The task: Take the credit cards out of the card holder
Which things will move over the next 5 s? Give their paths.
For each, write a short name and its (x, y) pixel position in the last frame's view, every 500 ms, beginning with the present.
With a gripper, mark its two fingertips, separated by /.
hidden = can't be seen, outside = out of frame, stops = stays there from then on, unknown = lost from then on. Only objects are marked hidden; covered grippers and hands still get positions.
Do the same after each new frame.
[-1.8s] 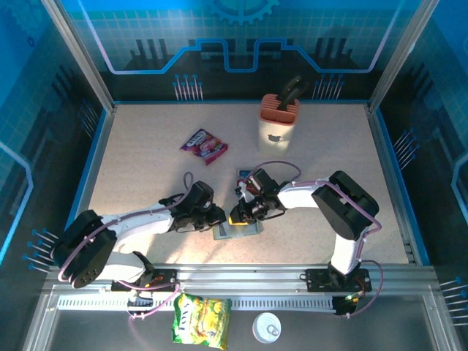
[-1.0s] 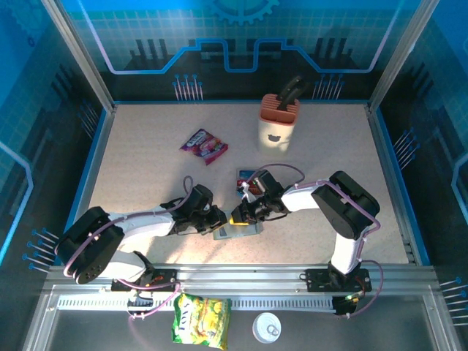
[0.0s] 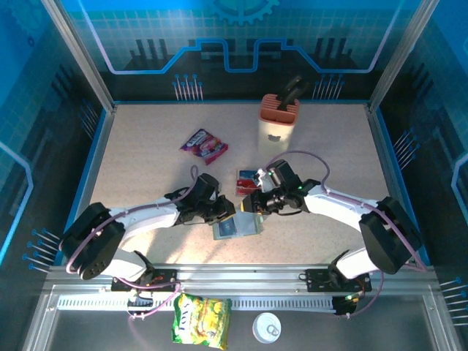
robot's left gripper: (232, 214)/(234, 213) (245, 214)/(248, 212) (247, 211)/(252, 209) (228, 214)/(231, 213) (220, 223)/(220, 223) (219, 226)/(219, 226) stops
robot's right gripper: (242, 209)/(247, 210) (252, 209)/(257, 210) (254, 210)/(259, 211) (244, 216)/(249, 216) (235, 220)/(239, 220) (233, 221)/(237, 222) (229, 220)/(234, 221) stops

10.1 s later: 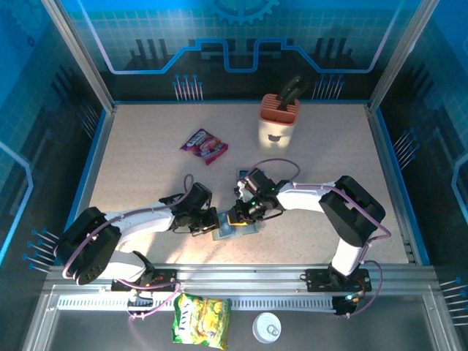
blue credit card: (227, 224) (230, 223) (233, 221) (239, 218) (239, 219) (239, 220) (242, 214) (248, 204) (256, 185) (254, 167) (253, 172)
robot's left gripper: (217, 227)/(217, 227) (217, 227)/(217, 227) (218, 227)/(218, 227) (218, 227)/(218, 227) (218, 226)/(218, 226) (218, 226)/(218, 226) (217, 226)/(217, 226) (220, 220)/(220, 220) (220, 216)/(222, 215) (217, 216)/(219, 216) (216, 217)/(218, 216)
robot's right gripper: (230, 223)/(234, 223) (234, 225)/(234, 225) (238, 222)/(238, 222) (245, 217)/(246, 217) (244, 219)/(244, 219) (242, 218)/(244, 218) (243, 216)/(243, 216) (253, 206)/(253, 206) (265, 181)/(265, 181) (259, 165)/(259, 165) (257, 170)/(257, 170)

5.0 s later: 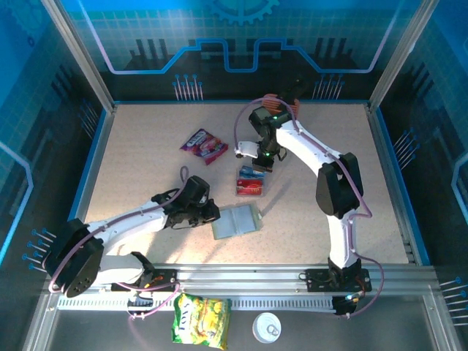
robot's left gripper: (216, 217)/(217, 216) (215, 217)/(216, 217) (211, 225)/(211, 225) (211, 227)/(211, 227) (212, 226)/(212, 226) (214, 223)/(214, 223) (214, 225)/(214, 225) (214, 225)/(214, 225) (214, 225)/(214, 225) (214, 225)/(214, 225) (201, 208)/(212, 205)
robot's right gripper: (257, 170)/(257, 170) (256, 170)/(256, 166) (242, 179)/(244, 178) (237, 196)/(239, 196) (230, 212)/(233, 212) (231, 216)/(236, 217) (228, 220)/(235, 221) (223, 224)/(229, 224) (225, 226)/(231, 226) (230, 224)/(236, 224) (251, 199)/(269, 196)

